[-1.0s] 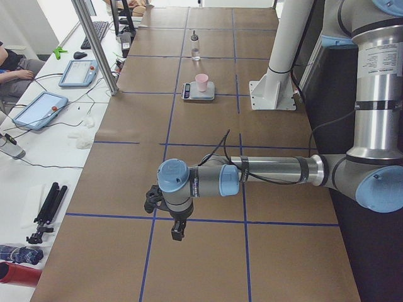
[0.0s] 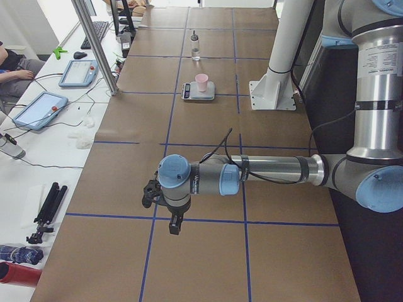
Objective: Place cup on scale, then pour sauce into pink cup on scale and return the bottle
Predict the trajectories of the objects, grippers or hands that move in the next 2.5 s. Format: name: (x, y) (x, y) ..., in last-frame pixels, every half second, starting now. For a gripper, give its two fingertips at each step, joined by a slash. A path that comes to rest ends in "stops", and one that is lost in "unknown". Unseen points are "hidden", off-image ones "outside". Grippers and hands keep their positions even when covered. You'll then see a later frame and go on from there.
robot's left gripper: (178, 229)/(184, 206) (175, 224)/(181, 201) (173, 220)/(178, 197) stops

